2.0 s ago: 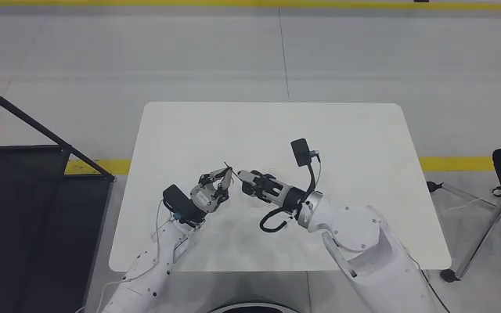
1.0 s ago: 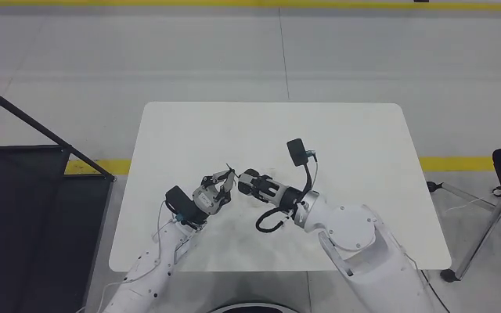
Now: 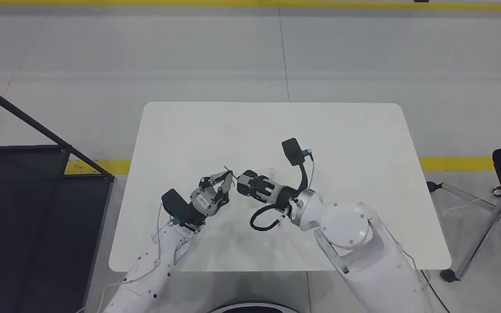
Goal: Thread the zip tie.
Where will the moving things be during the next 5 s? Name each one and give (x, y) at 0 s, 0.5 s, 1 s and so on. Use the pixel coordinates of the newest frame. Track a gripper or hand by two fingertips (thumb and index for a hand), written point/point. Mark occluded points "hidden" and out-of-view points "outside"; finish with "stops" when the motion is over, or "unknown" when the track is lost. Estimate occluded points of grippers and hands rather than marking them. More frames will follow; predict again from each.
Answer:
hand on the left: (231, 173)/(229, 171) (232, 174)/(229, 172) (236, 177)/(233, 175) (233, 177)/(232, 175) (233, 177)/(232, 175) (228, 166)/(228, 165) (225, 161)/(226, 161) stops
hand on the right: (238, 178)/(239, 182) (240, 175)/(240, 179) (242, 176)/(243, 180) (243, 175)/(243, 181) (265, 167)/(272, 191) (266, 169)/(271, 187) (265, 178)/(269, 185) (248, 187)/(265, 177) (240, 179)/(249, 174) (240, 180)/(244, 178) (240, 179)/(243, 178)
robot's left gripper: (230, 169)/(230, 170) (231, 171)/(231, 171) (235, 175)/(235, 175) (233, 174)/(233, 175) (232, 174)/(233, 174) (224, 160)/(224, 161) (225, 158)/(225, 158) (227, 155)/(227, 155) stops
robot's right gripper: (239, 177)/(239, 177) (241, 174)/(241, 174) (243, 175)/(243, 175) (243, 173)/(245, 175) (267, 168)/(276, 186) (269, 172)/(274, 180) (267, 179)/(272, 179) (251, 188)/(266, 174) (240, 178)/(249, 173) (237, 180)/(242, 177) (239, 178)/(239, 178)

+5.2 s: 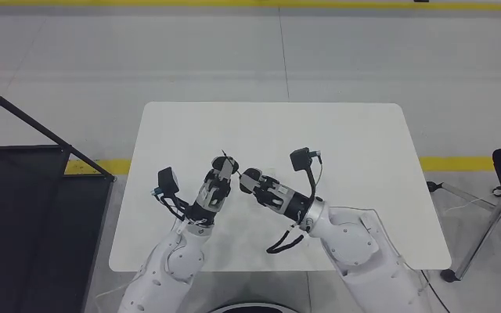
black zip tie: (233, 168) (238, 177) (242, 186) (243, 198) (242, 205) (240, 202) (239, 199) (238, 197) (238, 196) (241, 195) (253, 192)
hand on the left: (228, 159)/(229, 160) (214, 160)/(223, 161) (200, 161)/(216, 162) (195, 161)/(218, 166) (203, 167)/(226, 177) (215, 177)/(229, 186) (216, 179)/(227, 188) (218, 182)/(225, 188) (221, 185)/(223, 189) (224, 187)/(223, 190) (228, 189)/(227, 191)
hand on the right: (240, 178)/(243, 178) (247, 187)/(249, 187) (253, 197)/(255, 196) (256, 209)/(257, 207) (255, 214)/(256, 212) (253, 209)/(255, 207) (252, 206)/(254, 204) (253, 205)/(254, 204) (254, 204)/(255, 203) (258, 202)/(259, 201) (275, 197)/(276, 195)
robot's left gripper: (230, 156)/(231, 157) (209, 151)/(221, 171) (211, 156)/(197, 164) (215, 158)/(195, 163) (231, 176)/(196, 170) (234, 182)/(210, 176) (232, 184)/(213, 180) (230, 185)/(215, 181) (227, 185)/(222, 184) (224, 186)/(224, 186) (229, 186)/(229, 186)
robot's right gripper: (240, 176)/(240, 176) (249, 169)/(249, 169) (250, 200)/(250, 200) (255, 201)/(255, 201) (256, 219)/(256, 219) (253, 208)/(253, 208) (252, 206)/(252, 206) (252, 205)/(252, 205) (252, 205)/(252, 205) (256, 203)/(256, 203) (274, 196)/(273, 196)

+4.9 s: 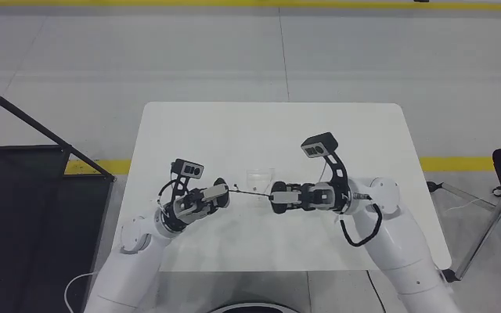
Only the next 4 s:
black zip tie: (250, 192) (262, 190) (264, 195) (260, 201) (258, 199) (257, 188) (264, 177) stops
hand on the left: (228, 189)/(227, 191) (229, 189)/(227, 192) (227, 189)/(226, 191) (191, 167)/(215, 172) (179, 172)/(205, 171) (183, 172)/(206, 171) (191, 175)/(208, 172) stops
hand on the right: (270, 197)/(272, 196) (294, 194)/(296, 192) (298, 199)/(300, 197) (279, 210)/(281, 208) (271, 209)/(273, 207) (269, 203)/(270, 203) (269, 194)/(268, 196) (262, 193)/(260, 196) (261, 196)/(259, 198)
robot's left gripper: (229, 186)/(228, 186) (229, 187)/(229, 187) (228, 186)/(228, 186) (219, 168)/(187, 171) (208, 168)/(175, 177) (205, 166)/(179, 177) (209, 168)/(188, 181) stops
robot's right gripper: (270, 197)/(270, 197) (295, 194)/(294, 194) (299, 198)/(298, 198) (278, 210)/(278, 209) (270, 208)/(270, 208) (264, 206)/(264, 205) (270, 196)/(270, 195) (266, 200)/(266, 199) (260, 202)/(266, 196)

